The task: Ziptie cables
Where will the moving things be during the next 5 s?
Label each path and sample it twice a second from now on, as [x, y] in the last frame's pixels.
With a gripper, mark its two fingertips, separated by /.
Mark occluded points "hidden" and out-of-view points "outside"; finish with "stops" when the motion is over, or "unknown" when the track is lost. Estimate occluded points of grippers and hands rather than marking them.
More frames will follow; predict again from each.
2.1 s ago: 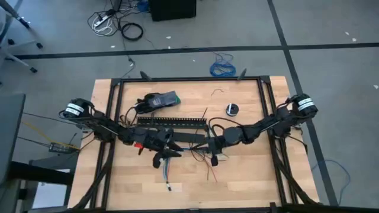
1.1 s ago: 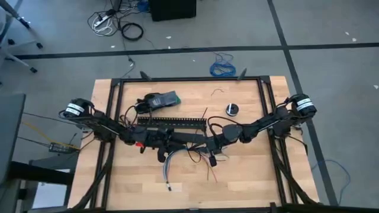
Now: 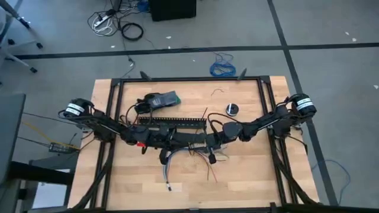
multicolored cable bundle: [188, 159] [188, 159] [188, 159] [190, 157] [193, 155] [196, 152] [196, 152] [195, 152] [196, 152] stops
black zip tie: [196, 137] [197, 134] [197, 134] [200, 133] [203, 132] [207, 130] [207, 130] [207, 130] [208, 130] [209, 129] [211, 128]
black zip tie: hidden hidden [162, 142] [160, 143] [157, 145] [153, 146] [153, 147] [153, 147] [153, 147] [155, 147] [158, 148]
left gripper: [189, 146]/[189, 144] [187, 145]/[187, 143] [165, 143]/[165, 141] [159, 144]/[158, 142] [155, 147]/[155, 145] [152, 149]/[152, 147] [152, 150]/[152, 148] [152, 150]/[152, 148] [152, 150]/[152, 148] [154, 150]/[154, 149] [157, 151]/[157, 149]
right gripper: [190, 150]/[190, 148] [192, 150]/[192, 148] [190, 155]/[189, 145] [185, 157]/[183, 146] [179, 157]/[177, 148] [173, 157]/[171, 149] [172, 159]/[169, 154] [170, 162]/[166, 158] [173, 163]/[170, 161] [173, 156]/[171, 154] [172, 147]/[171, 145]

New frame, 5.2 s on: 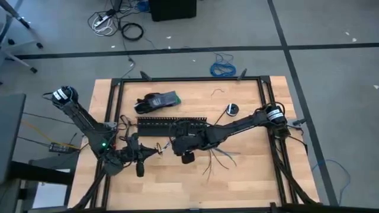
black zip tie: [159, 149] [168, 147] [174, 144] stops
left gripper: [158, 151]/[158, 150] [168, 148]/[168, 146] [174, 149]/[174, 147] [175, 149]/[175, 147] stops

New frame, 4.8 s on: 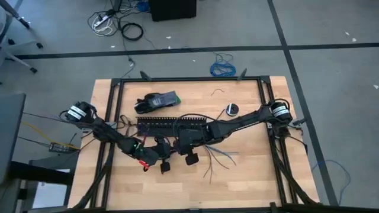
right gripper: [175, 145]/[175, 143] [177, 145]/[176, 140] [181, 137]/[181, 130] [180, 140]/[180, 133] [178, 146]/[177, 140] [177, 147]/[176, 142] [178, 145]/[177, 142] [178, 142]/[178, 140] [179, 139]/[179, 136] [180, 135]/[180, 132] [181, 134]/[181, 131]

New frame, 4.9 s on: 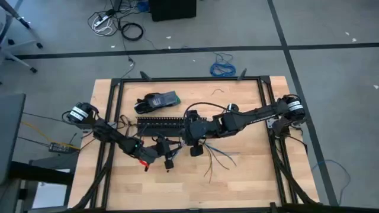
right gripper: [181, 133]/[181, 131] [182, 136]/[182, 134] [184, 140]/[184, 137] [184, 142]/[184, 139] [184, 143]/[183, 140] [183, 143]/[183, 140] [183, 142]/[182, 140] [181, 141]/[181, 138] [182, 135]/[181, 133] [183, 130]/[183, 127] [185, 124]/[185, 121]

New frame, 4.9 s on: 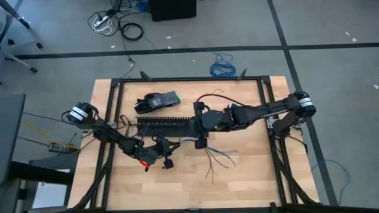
multicolored cable bundle: [197, 150] [198, 150] [198, 150] [195, 149] [192, 148] [188, 144] [183, 140] [181, 136] [180, 135] [179, 133] [176, 128]
black zip tie: [212, 126] [212, 126] [212, 126] [211, 126] [209, 126] [207, 124] [204, 122] [202, 120] [201, 119] [199, 117] [193, 112]
black zip tie: [180, 133] [181, 131] [181, 131] [179, 129] [178, 126] [174, 122] [169, 118] [167, 115] [168, 117] [169, 117] [164, 113]
left gripper: [181, 144]/[180, 143] [181, 144]/[181, 142] [181, 144]/[181, 142] [179, 143]/[178, 141] [176, 141]/[176, 140] [173, 138]/[173, 136] [170, 134]/[169, 132] [167, 131]/[167, 130] [167, 131]/[166, 130] [165, 130]/[164, 129] [158, 125]/[157, 123]
right gripper: [185, 125]/[185, 123] [185, 117]/[185, 114] [186, 120]/[186, 112] [192, 127]/[192, 118] [198, 134]/[198, 123] [198, 137]/[198, 126] [193, 136]/[194, 128] [190, 134]/[191, 129] [187, 132]/[188, 128] [183, 129]/[184, 126] [174, 126]/[174, 123]

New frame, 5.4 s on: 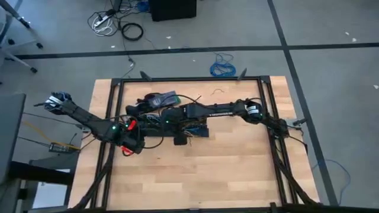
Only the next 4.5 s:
multicolored cable bundle: [173, 124] [176, 124] [179, 124] [186, 133] [193, 142] [195, 146] stops
black zip tie: [188, 109] [191, 106] [195, 104] [205, 116] [215, 129] [217, 133] [215, 131] [214, 131] [217, 133] [217, 133]
black zip tie: [159, 109] [159, 105] [159, 101] [169, 110] [178, 119] [179, 124] [174, 125] [176, 126] [187, 123] [187, 121]
black slotted cable duct: [173, 127] [174, 128] [174, 128] [182, 137] [189, 147] [192, 151] stops
left gripper: [152, 121]/[151, 119] [157, 122]/[155, 120] [161, 123]/[160, 121] [163, 132]/[162, 129] [165, 140]/[164, 138] [166, 144]/[166, 141] [167, 144]/[167, 141] [168, 144]/[168, 141] [170, 145]/[170, 142] [173, 146]/[173, 144]
right gripper: [166, 123]/[166, 120] [170, 123]/[170, 120] [174, 123]/[174, 120] [183, 134]/[183, 131] [192, 145]/[192, 142] [194, 150]/[194, 146] [191, 149]/[191, 145] [190, 149]/[190, 145] [193, 150]/[193, 146] [194, 151]/[194, 146]

